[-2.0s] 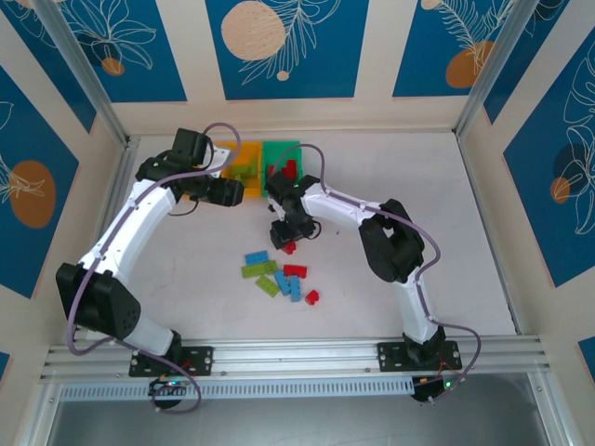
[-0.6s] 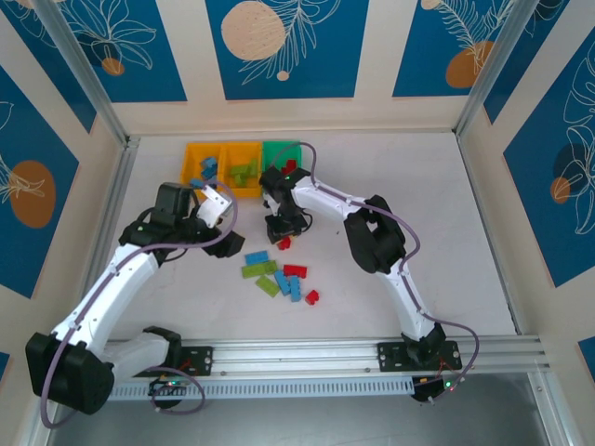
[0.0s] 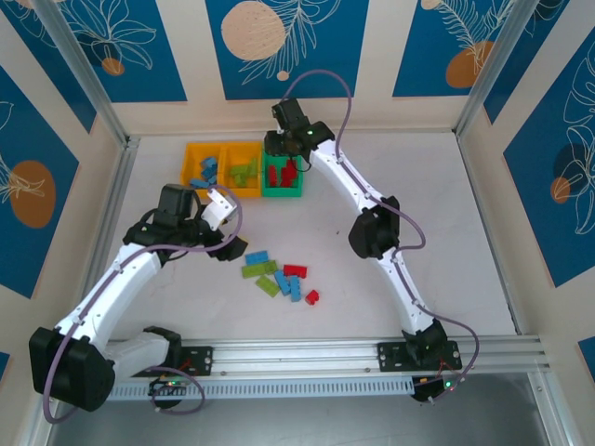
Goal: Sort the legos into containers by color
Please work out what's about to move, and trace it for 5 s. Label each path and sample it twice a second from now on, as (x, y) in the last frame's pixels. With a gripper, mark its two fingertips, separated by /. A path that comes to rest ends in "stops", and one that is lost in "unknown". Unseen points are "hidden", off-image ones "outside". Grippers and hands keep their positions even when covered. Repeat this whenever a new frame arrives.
long blue lego brick: (257, 257) (257, 257) (257, 257) (257, 258) (257, 258) (254, 259) hidden hidden hidden hidden (205, 162)
robot's left gripper: (227, 222)/(246, 242) (227, 220)/(249, 235) (240, 239)/(266, 246) (241, 257)/(272, 262) (244, 255)/(275, 256) (242, 261)/(265, 260) (243, 242)/(262, 241) (191, 155)/(209, 148) (187, 153)/(211, 142) (195, 169)/(229, 169) (206, 218)/(229, 247)
robot's right gripper: (271, 145)/(280, 144) (267, 146)/(286, 145) (295, 173)/(319, 175) (294, 187)/(320, 189) (301, 200)/(327, 199) (301, 201)/(327, 199) (295, 212)/(320, 208) (294, 208)/(320, 207) (296, 207)/(322, 206) (277, 257)/(300, 245) (266, 273)/(284, 258)

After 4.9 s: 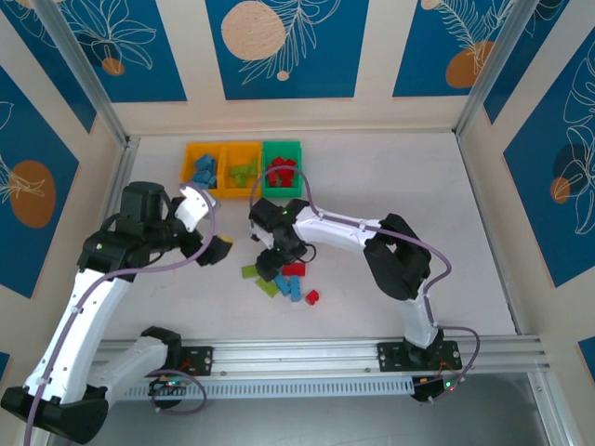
small green lego brick: hidden hidden (277, 264) hidden hidden hidden hidden (241, 177) stops
long red lego brick: (294, 269) (294, 264) (295, 259) (295, 258) (295, 258) (295, 258) (295, 258) (295, 258) (295, 258) (301, 257) (290, 197)
robot's left gripper: (204, 213)/(229, 239) (211, 221)/(231, 251) (212, 221)/(232, 250) (206, 217)/(229, 246) (198, 207)/(228, 228) (202, 217)/(232, 233) (224, 230)/(249, 247) (259, 236)/(284, 250) (230, 228)/(254, 253) (227, 231)/(248, 260) (229, 230)/(251, 258)
robot's right gripper: (269, 276)/(288, 261) (269, 270)/(279, 262) (270, 268)/(280, 258) (264, 232)/(271, 228) (241, 149)/(250, 148) (233, 168)/(250, 165) (286, 188)/(308, 190) (303, 242)/(333, 248) (281, 257)/(312, 257) (293, 259)/(311, 258) (284, 187)/(302, 187)

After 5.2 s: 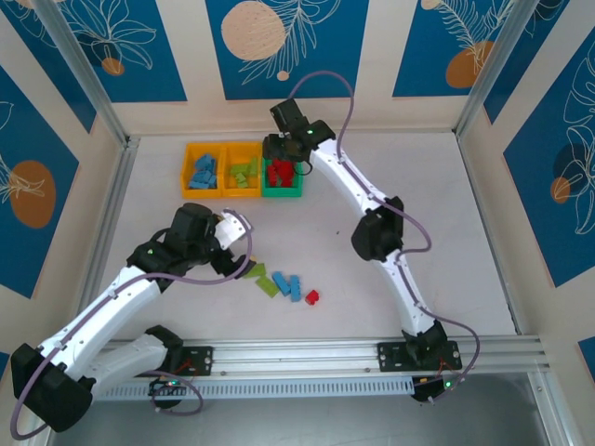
robot's left gripper: (230, 229)/(252, 257) (229, 226)/(252, 253) (229, 234)/(246, 264) (247, 245)/(251, 271) (249, 255)/(252, 278) (250, 259)/(253, 275) (248, 244)/(251, 256) (241, 167)/(255, 176) (238, 232)/(250, 261) (250, 245)/(252, 277) (252, 251)/(253, 269)
robot's right gripper: (271, 151)/(287, 152) (265, 151)/(289, 150) (281, 146)/(312, 149) (292, 180)/(323, 183) (293, 184)/(325, 187) (297, 189)/(328, 192) (298, 187)/(330, 191) (294, 178)/(326, 183) (300, 191)/(331, 196) (307, 198)/(339, 203) (308, 198)/(340, 204)

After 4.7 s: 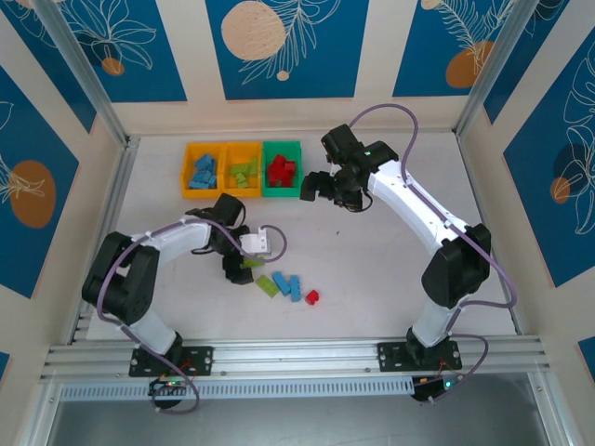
long green lego brick: (252, 261) (253, 258) (248, 207) (244, 177) stops
long blue lego brick: (282, 283) (282, 283) (282, 283) (282, 283) (282, 283) (282, 283) (283, 275) (277, 228) (259, 142) (256, 136) (215, 120)
robot's left gripper: (251, 248)/(252, 277) (253, 253)/(254, 265) (249, 231)/(252, 238) (237, 150)/(244, 153) (226, 155)/(246, 159) (202, 185)/(226, 197) (196, 201)/(221, 215) (206, 187)/(231, 184) (249, 153)/(251, 133) (254, 136)/(253, 131) (210, 122)/(211, 119)
robot's right gripper: (308, 198)/(340, 204) (309, 198)/(341, 204) (309, 197)/(340, 203) (305, 189)/(336, 196) (294, 201)/(326, 203) (269, 279)/(287, 264) (276, 282)/(284, 275) (282, 188)/(288, 189) (261, 134)/(265, 139) (255, 128)/(259, 135) (268, 130)/(281, 147)

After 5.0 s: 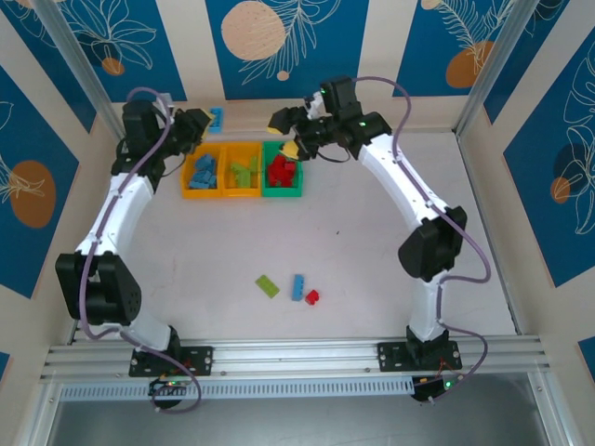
long blue lego brick: (215, 120) (211, 136) (207, 153) (204, 169) stops
small red lego brick: (312, 297) (312, 297) (312, 297) (312, 297) (302, 251) (292, 204) (286, 167) stops
long green lego brick: (268, 286) (268, 286) (268, 286) (268, 286) (268, 286) (268, 286) (268, 286) (268, 286) (268, 287) (267, 288) (267, 274)
robot's left gripper: (211, 122)/(212, 119) (200, 149)/(204, 145) (192, 150)/(206, 143) (199, 173)/(228, 189) (205, 199)/(228, 227) (196, 198)/(227, 213) (182, 219)/(214, 206) (185, 245)/(213, 226) (236, 281)/(266, 267) (252, 291)/(275, 281) (260, 289)/(269, 285)
robot's right gripper: (267, 130)/(280, 147) (303, 179)/(319, 194) (306, 206)/(327, 216) (304, 301)/(325, 286) (305, 307)/(320, 294) (306, 261)/(315, 255) (276, 153)/(286, 153) (276, 149)/(295, 149) (309, 185)/(339, 188) (339, 223)/(370, 227) (350, 231)/(381, 235)

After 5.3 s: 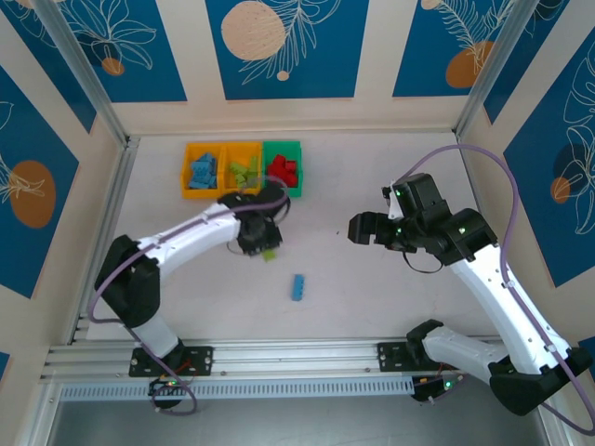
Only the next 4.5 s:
long green lego brick: (267, 251) (247, 179) (249, 168) (251, 169) (251, 169) (251, 169) hidden hidden hidden (251, 169)
long blue lego brick: (297, 287) (297, 287) (297, 287) (297, 287) (297, 287) (297, 287) (274, 239) (248, 198) (232, 183) (216, 168)
robot's left gripper: (261, 249)/(269, 246) (233, 169)/(241, 166) (235, 154)/(249, 148) (269, 214)/(286, 211) (288, 268)/(310, 271) (293, 285)/(304, 286) (283, 251)/(290, 251) (211, 154)/(218, 154) (201, 152)/(215, 150) (182, 163)/(206, 156)
robot's right gripper: (354, 231)/(385, 235) (351, 229)/(383, 234) (350, 224)/(382, 230) (353, 236)/(384, 244) (361, 247)/(392, 255) (364, 255)/(394, 263) (346, 257)/(374, 263) (332, 240)/(361, 248) (331, 232)/(361, 241) (355, 236)/(387, 243)

